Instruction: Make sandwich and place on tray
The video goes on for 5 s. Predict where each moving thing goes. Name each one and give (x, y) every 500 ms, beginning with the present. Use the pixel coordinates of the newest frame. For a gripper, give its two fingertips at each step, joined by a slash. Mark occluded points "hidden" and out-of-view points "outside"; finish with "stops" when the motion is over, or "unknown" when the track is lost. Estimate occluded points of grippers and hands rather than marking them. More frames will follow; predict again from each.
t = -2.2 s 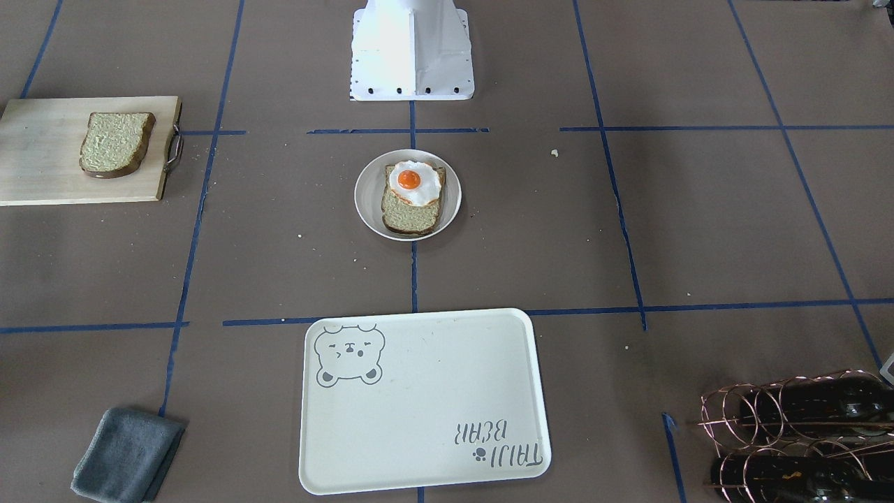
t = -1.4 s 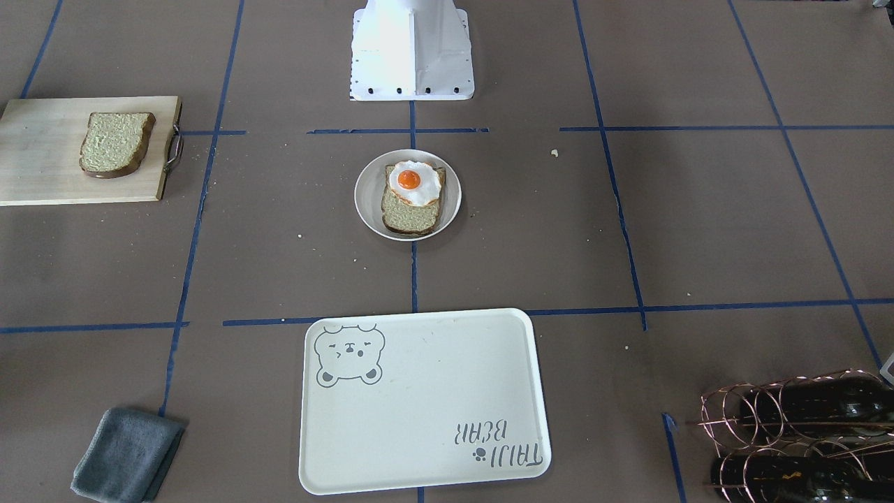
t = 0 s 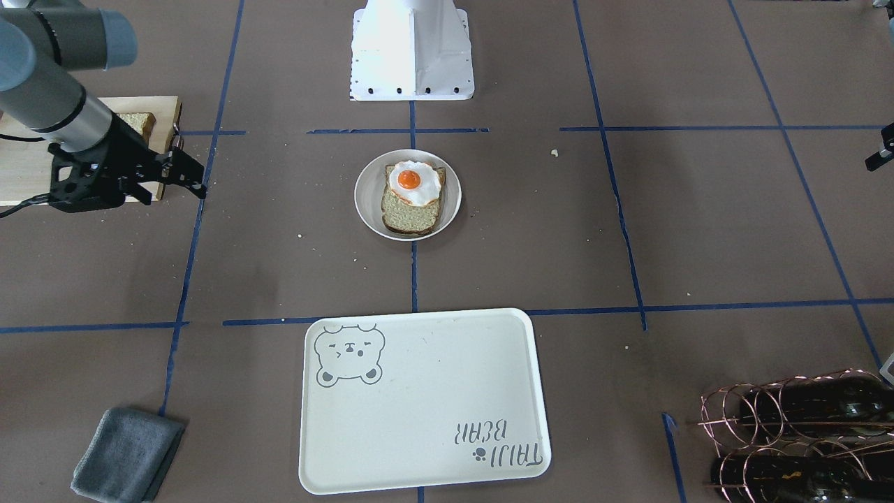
plain bread slice: (116, 144) (116, 144) (116, 144) (116, 144) (115, 144) (114, 143) (114, 142) (117, 142) (120, 141) (139, 142) (173, 143)
robot's left gripper: outside/(869, 171) outside/(873, 173) outside/(868, 174) outside/(846, 178) stops
robot's right gripper: (200, 195)/(150, 200) (203, 171)/(156, 171) (138, 146)/(96, 148) (117, 145)/(77, 147) (115, 144)/(77, 145) (111, 146)/(80, 146) (105, 144)/(88, 145) (102, 144)/(95, 144) (101, 141)/(96, 141) (102, 138)/(99, 138) (134, 139)/(131, 140)

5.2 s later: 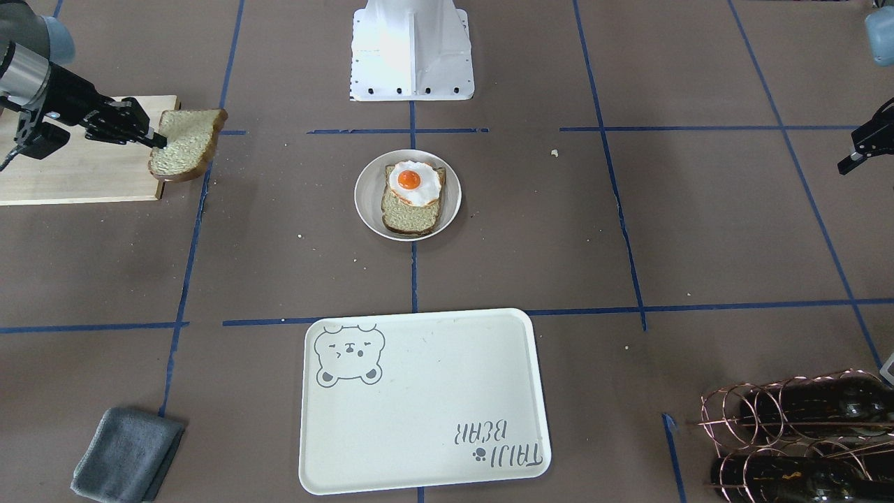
plain bread slice: (187, 144) (286, 168) (358, 182) (399, 189) (412, 189) stops
robot's left gripper: (893, 196)/(842, 175) (893, 197)/(841, 175) (893, 197)/(841, 175) (893, 197)/(841, 175) (892, 197)/(841, 175) (892, 197)/(841, 175) (893, 198)/(841, 175) (876, 200)/(825, 178) (737, 204)/(694, 186) (556, 186)/(515, 175) (488, 179)/(454, 172)
robot's right gripper: (166, 146)/(164, 147) (262, 170)/(259, 171) (346, 182)/(342, 183) (380, 191)/(377, 191) (388, 187)/(384, 188) (388, 187)/(385, 188) (388, 188)/(383, 188) (400, 183)/(369, 189) (377, 173)/(335, 182) (286, 171)/(242, 174) (249, 166)/(204, 170)

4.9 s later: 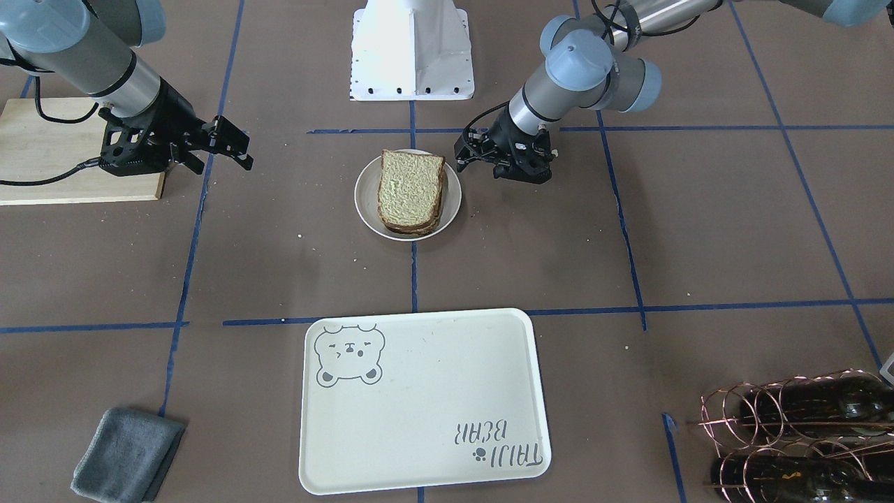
plain bread slice: (411, 191) (411, 191) (409, 191) (407, 194) (404, 204) (400, 213) (403, 264) (408, 326) (411, 370) (412, 376) (412, 380)
round white plate: (408, 194) (408, 194) (407, 194) (406, 197) (402, 206) (399, 216) (402, 266) (406, 327) (410, 369) (410, 375) (411, 379)
bread slice with egg topping: (412, 200) (412, 200) (411, 200) (409, 202) (406, 211) (403, 220) hidden hidden hidden hidden hidden
robot's left gripper: (492, 179)/(456, 171) (469, 181)/(450, 178) (456, 189)/(441, 186) (454, 199)/(443, 197) (452, 200)/(447, 200) (445, 207)/(443, 206) (440, 273)/(437, 274) (445, 333)/(443, 334) (456, 349)/(454, 349) (462, 356)/(457, 358) (545, 339)/(526, 345)
robot's right gripper: (250, 166)/(205, 170) (246, 166)/(201, 170) (243, 168)/(198, 171) (242, 168)/(197, 171) (242, 168)/(198, 171) (236, 162)/(191, 165) (223, 152)/(179, 156) (213, 146)/(170, 151) (213, 144)/(170, 149) (214, 143)/(170, 149) (201, 151)/(157, 155)

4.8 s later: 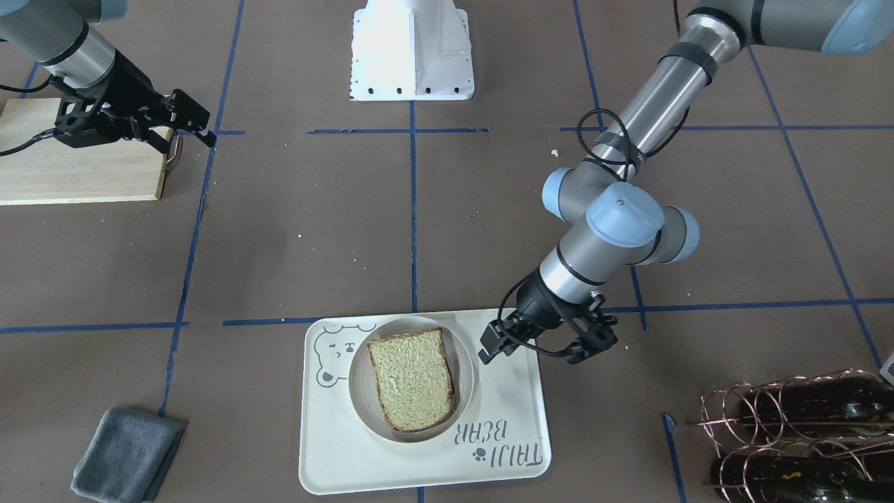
robot's left gripper: (495, 356)/(480, 362) (619, 310)/(599, 311) (806, 275)/(777, 267) outside outside outside outside outside outside outside outside
robot's right gripper: (213, 144)/(169, 150) (158, 170)/(113, 172) (39, 184)/outside outside outside outside outside outside stops

